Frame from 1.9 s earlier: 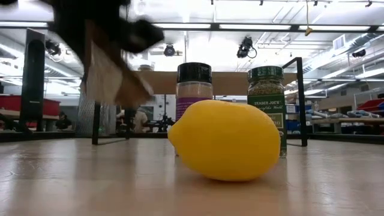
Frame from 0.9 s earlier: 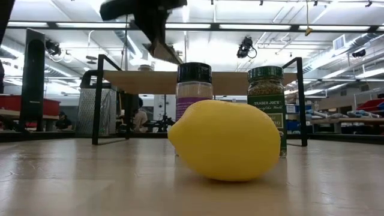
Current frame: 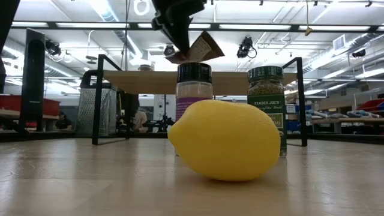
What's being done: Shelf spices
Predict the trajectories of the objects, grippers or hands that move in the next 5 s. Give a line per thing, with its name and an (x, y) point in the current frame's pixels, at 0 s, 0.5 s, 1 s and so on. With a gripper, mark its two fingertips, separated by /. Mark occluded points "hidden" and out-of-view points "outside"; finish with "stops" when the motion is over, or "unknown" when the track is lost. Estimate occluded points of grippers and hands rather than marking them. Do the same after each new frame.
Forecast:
brown spice packet: (197, 50) (196, 70) stops
robot's left gripper: (187, 56)/(187, 56) (188, 58)/(193, 58) (182, 64)/(186, 65) (182, 69)/(184, 69) (192, 56)/(194, 56) (185, 13)/(185, 13) outside (190, 19)/(190, 18) outside outside outside
robot's right gripper: outside outside outside outside outside outside outside outside outside outside (261, 21)/(253, 37)

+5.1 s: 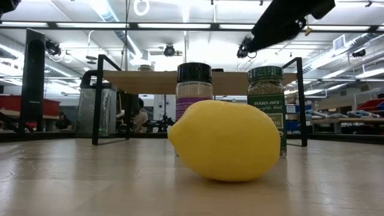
green-label oregano jar: (266, 112) (266, 112) (266, 112) (266, 110) (241, 51) (190, 8) (176, 16) (183, 37) (189, 58) (184, 62) (184, 62)
robot's right gripper: (256, 36)/(249, 51) (268, 64)/(265, 77) (269, 83)/(265, 95) (266, 90)/(263, 102) (252, 41)/(247, 59) outside (197, 22)/(196, 28) (192, 48)/(190, 53) (189, 49)/(189, 53) (186, 45)/(186, 51) (183, 37)/(184, 42)

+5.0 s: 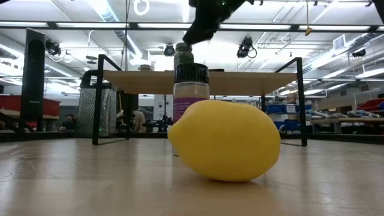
robot's right gripper: (184, 39)/(184, 44) (186, 13)/(186, 19) (200, 31)/(200, 31) (204, 55)/(204, 55) (203, 60)/(203, 60) (195, 55)/(195, 55) (190, 51)/(190, 51) (192, 55)/(192, 55) (190, 53)/(190, 53) (184, 45)/(184, 45) (178, 64)/(178, 64)

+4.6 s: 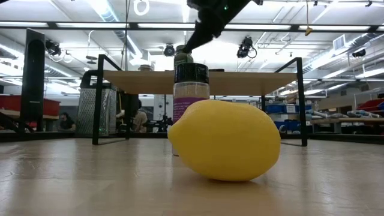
purple-label spice jar: (191, 110) (191, 110) (191, 110) (191, 110) (191, 110) (191, 110) (191, 110) (192, 110) (193, 110) (193, 98) (193, 77)
robot's right gripper: (184, 49)/(184, 49) (180, 67)/(180, 67) (184, 69)/(184, 69) (186, 70)/(186, 70) (188, 71)/(188, 71) (179, 18)/(179, 18) outside (195, 60)/(189, 65) (200, 64)/(191, 75) (196, 74)/(189, 83) (193, 75)/(188, 82)

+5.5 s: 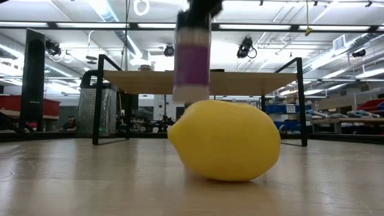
purple-label spice jar: (193, 57) (199, 2) (223, 7) (221, 38) (223, 56) (227, 61) (225, 62) stops
robot's right gripper: (194, 28)/(188, 39) outside outside (215, 27)/(219, 31) (220, 46)/(226, 49) (220, 51)/(228, 56) (218, 52)/(226, 57) (218, 52)/(226, 56) (217, 51)/(225, 56) stops

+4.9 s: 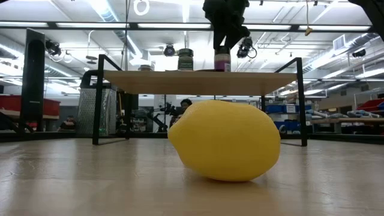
brown spice packet: (196, 70) (196, 70) (196, 70) (196, 70) (196, 70) (196, 70) (196, 70) (197, 70) (207, 71) (229, 71) (229, 71)
robot's right gripper: (216, 49)/(224, 54) (214, 37)/(222, 43) outside outside outside (256, 9)/(256, 9) (201, 34)/(201, 34) (196, 60)/(196, 60) (215, 74)/(215, 74) (220, 56)/(220, 56) (206, 56)/(206, 56)

